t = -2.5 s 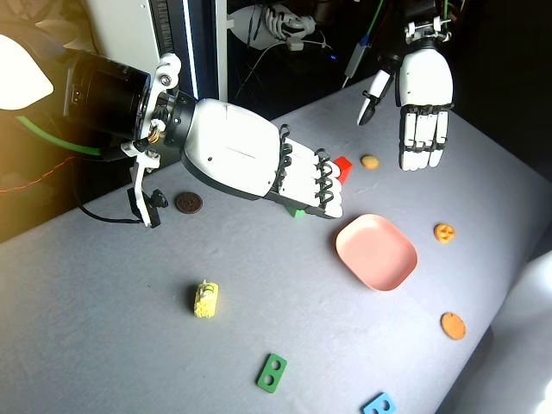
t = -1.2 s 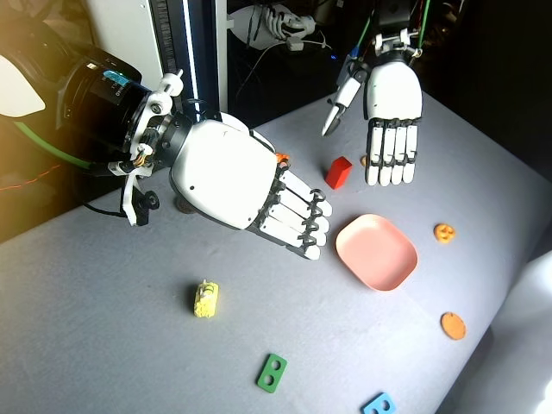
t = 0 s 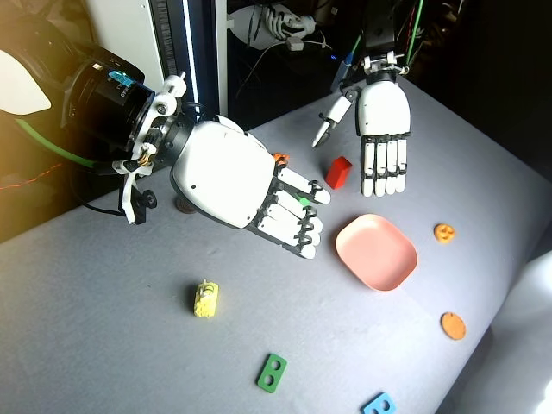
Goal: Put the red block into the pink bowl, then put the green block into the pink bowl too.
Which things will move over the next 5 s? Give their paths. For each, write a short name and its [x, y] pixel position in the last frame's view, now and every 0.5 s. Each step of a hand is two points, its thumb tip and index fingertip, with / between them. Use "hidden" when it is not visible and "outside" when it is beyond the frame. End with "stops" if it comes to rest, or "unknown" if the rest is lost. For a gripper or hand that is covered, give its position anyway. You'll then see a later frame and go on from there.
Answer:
right robot hand: [314, 146]/[367, 194] [335, 151]/[367, 196] [342, 154]/[373, 198] [336, 156]/[374, 198] [331, 156]/[368, 197] [333, 157]/[369, 197] [334, 159]/[365, 196] [334, 160]/[363, 196] [331, 160]/[357, 193] [329, 160]/[353, 190] [329, 158]/[342, 179]

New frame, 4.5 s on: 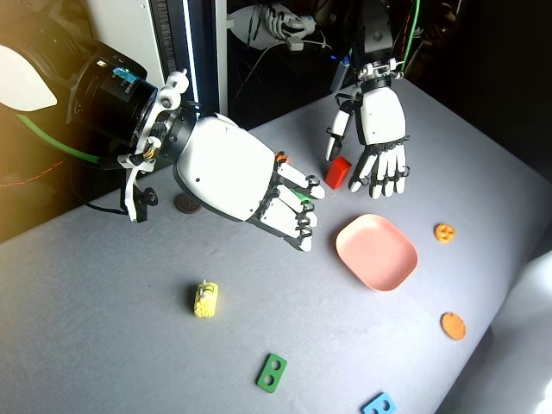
red block: [337, 173] [336, 171] [338, 171] [351, 188] [366, 207] [387, 222] [406, 231] [414, 235] [400, 243] [390, 247] [390, 247]
left robot hand: [269, 164]/[322, 194] [269, 164]/[321, 195] [269, 164]/[321, 195] [269, 164]/[321, 195] [269, 164]/[320, 195] [269, 164]/[319, 196] [269, 164]/[319, 196] [269, 164]/[320, 195] [269, 164]/[320, 195] [277, 163]/[326, 194] [295, 167]/[348, 200]
right robot hand: [329, 160]/[353, 190] [329, 158]/[342, 179] [333, 158]/[345, 179] [346, 174]/[359, 196] [361, 192]/[374, 215] [381, 207]/[396, 230] [401, 216]/[417, 239] [408, 221]/[425, 243] [403, 222]/[442, 259] [405, 206]/[459, 250] [382, 162]/[419, 208]

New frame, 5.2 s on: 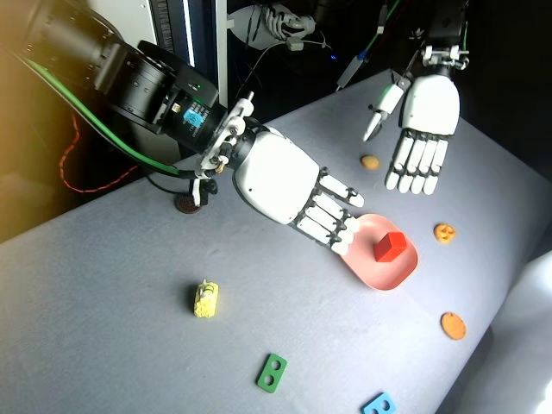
left robot hand: [304, 170]/[361, 204] [295, 186]/[338, 219] [297, 182]/[338, 209] [300, 178]/[337, 199] [293, 181]/[330, 201] [289, 188]/[326, 208] [290, 193]/[326, 211] [290, 192]/[324, 209] [290, 194]/[323, 211] [288, 197]/[320, 214] [287, 198]/[318, 214]
right robot hand: [365, 140]/[390, 187] [348, 109]/[361, 157] [340, 101]/[348, 147] [333, 94]/[335, 137] [327, 92]/[326, 133] stops

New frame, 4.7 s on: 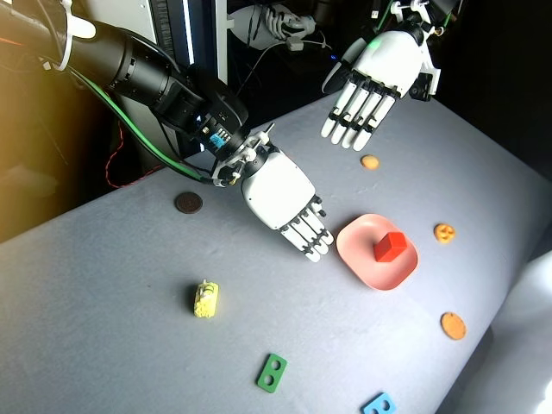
left robot hand: [287, 198]/[319, 215] [287, 198]/[317, 214] [296, 195]/[316, 206] [331, 190]/[352, 198] [356, 213]/[377, 220] [371, 229]/[394, 238] [379, 236]/[401, 245] [376, 233]/[410, 245] [373, 230]/[419, 244] [378, 195]/[425, 209] [374, 165]/[423, 180]

